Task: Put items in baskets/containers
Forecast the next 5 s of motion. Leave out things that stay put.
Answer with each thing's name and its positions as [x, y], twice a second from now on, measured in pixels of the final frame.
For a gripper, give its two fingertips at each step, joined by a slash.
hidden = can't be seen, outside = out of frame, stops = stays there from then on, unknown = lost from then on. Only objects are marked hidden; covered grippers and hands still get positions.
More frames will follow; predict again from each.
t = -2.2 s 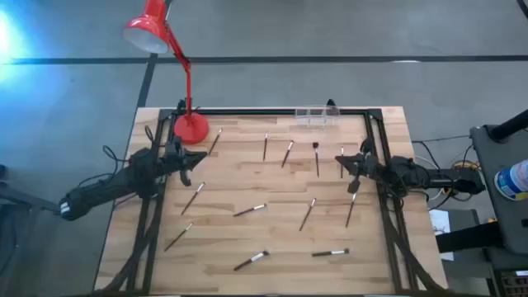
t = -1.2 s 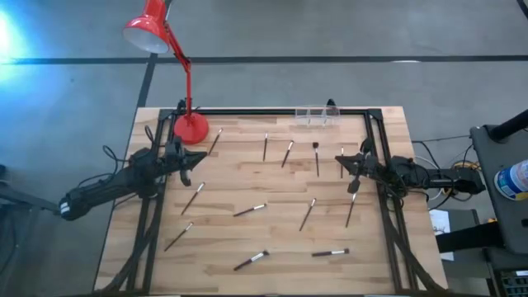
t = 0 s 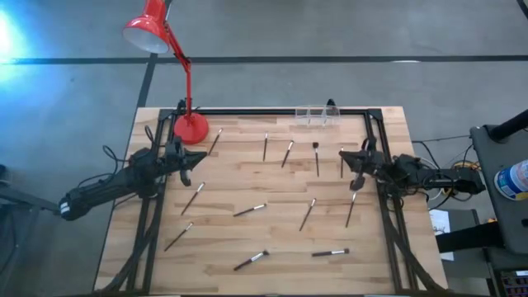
thin makeup brush: [342, 163] [342, 163] [342, 163] [342, 163] [342, 163] [342, 163] [342, 163] [343, 163] [339, 157] [332, 138] [325, 116]
robot's right gripper: [340, 152]/[340, 152] [348, 139]/[348, 139] [339, 135]/[339, 135] [334, 138]/[334, 138] [339, 146]/[340, 146] [344, 148]/[348, 148] [340, 149]/[344, 149] [341, 148]/[341, 148] [336, 141]/[336, 141] [323, 119]/[323, 119] [321, 101]/[322, 101]

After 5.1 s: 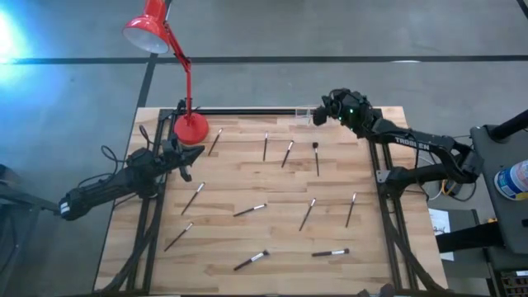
robot's right gripper: [323, 97]/[323, 97] [320, 98]/[320, 98] [320, 102]/[320, 102] [322, 102]/[322, 102] [327, 97]/[327, 97] [321, 99]/[321, 99] [316, 103]/[319, 101] [305, 130]/[305, 130] [307, 123]/[307, 123] [306, 119]/[306, 119] [306, 124]/[306, 124]

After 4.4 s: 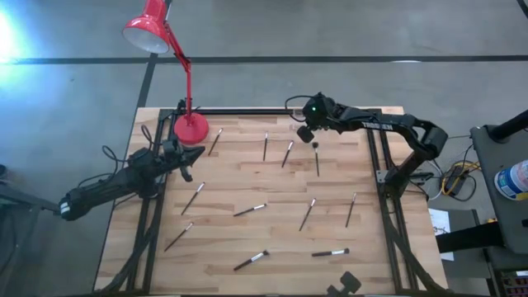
thin makeup brush: [193, 199] [193, 199] [193, 199] [193, 199] [193, 199] [193, 199] [192, 198] [210, 191] [235, 174] [256, 162] [263, 160]
robot's left gripper: [206, 151]/[206, 151] [208, 155]/[208, 155] [212, 160]/[212, 160] [208, 173]/[208, 173] [203, 182]/[207, 185] [202, 180]/[207, 184] [202, 183]/[204, 184] [217, 176]/[217, 176] [240, 152]/[240, 152] [263, 145]/[263, 145] [265, 145]/[265, 145]
robot's right gripper: [307, 120]/[307, 120] [307, 124]/[307, 124] [310, 129]/[310, 129] [311, 134]/[311, 134] [309, 138]/[309, 137] [309, 138]/[309, 138] [309, 138]/[309, 138] [309, 139]/[309, 139] [299, 138]/[299, 138] [276, 160]/[277, 158] [261, 157]/[262, 151]

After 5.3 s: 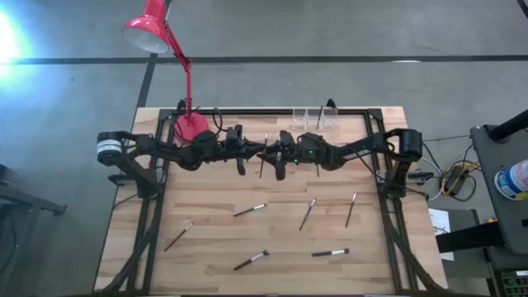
thin makeup brush: [263, 159] [264, 153] [299, 112] [314, 100] [316, 97] [317, 97] [314, 102] [313, 106] [312, 109] stops
robot's left gripper: [265, 145]/[265, 145] [259, 140]/[259, 141] [246, 144]/[246, 146] [246, 145]/[246, 148] [246, 145]/[246, 148] [246, 145]/[246, 148] [246, 146]/[246, 148] [246, 146]/[246, 148] [246, 145]/[246, 147] [247, 146]/[248, 148] [242, 149]/[242, 149]
robot's right gripper: [257, 154]/[258, 151] [260, 149]/[260, 149] [293, 109]/[293, 109] [313, 93]/[313, 93] [314, 91]/[314, 91] [315, 92]/[315, 92] [313, 95]/[313, 95] [314, 98]/[315, 98] [316, 100]/[317, 100] [318, 99]/[318, 99] [305, 121]/[305, 121]

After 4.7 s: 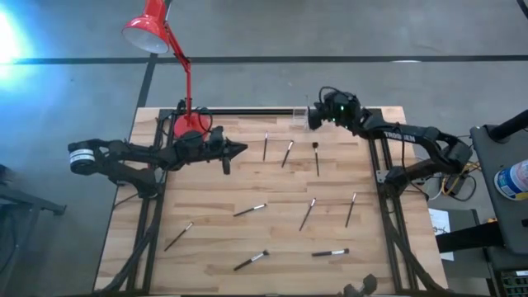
thin makeup brush: [215, 142] [215, 142] [215, 142] [215, 142] [215, 142] [214, 141] [224, 141] [238, 141] [249, 142] [252, 142] [260, 136]
robot's left gripper: [247, 145]/[247, 145] [238, 150]/[238, 150] [237, 139]/[240, 141] [225, 128]/[229, 130] [219, 128]/[223, 131] [222, 134]/[223, 135] [231, 127]/[231, 127] [244, 125]/[244, 125] [251, 131]/[251, 131] stops
robot's right gripper: [314, 105]/[314, 105] [302, 124]/[302, 124] [302, 124]/[302, 124] [301, 126]/[301, 126] [301, 126]/[301, 126] [301, 126]/[301, 126] [301, 126]/[301, 126] [296, 131]/[296, 131] [272, 142]/[273, 140] [255, 144]/[256, 138] [247, 140]/[248, 137]

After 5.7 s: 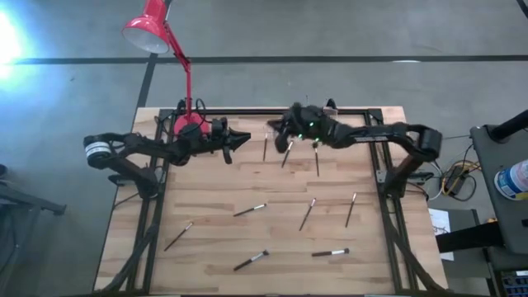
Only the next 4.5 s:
thin makeup brush: [271, 129] [305, 108] [311, 108] [311, 112] stops
robot's left gripper: [250, 134]/[250, 135] [250, 135]/[250, 137] [250, 136]/[250, 137] [250, 136]/[250, 138] [250, 137]/[250, 138] [250, 138]/[250, 140] [247, 162]/[247, 162] [239, 195]/[239, 195] [254, 229]/[256, 235] [265, 250]/[269, 258]
robot's right gripper: [269, 122]/[270, 121] [307, 95]/[307, 95] [312, 98]/[312, 98] [311, 100]/[312, 100] [312, 100]/[312, 100] [303, 120]/[303, 120] [305, 137]/[305, 137] [304, 138]/[304, 138] [300, 153]/[300, 153] [299, 168]/[299, 168]

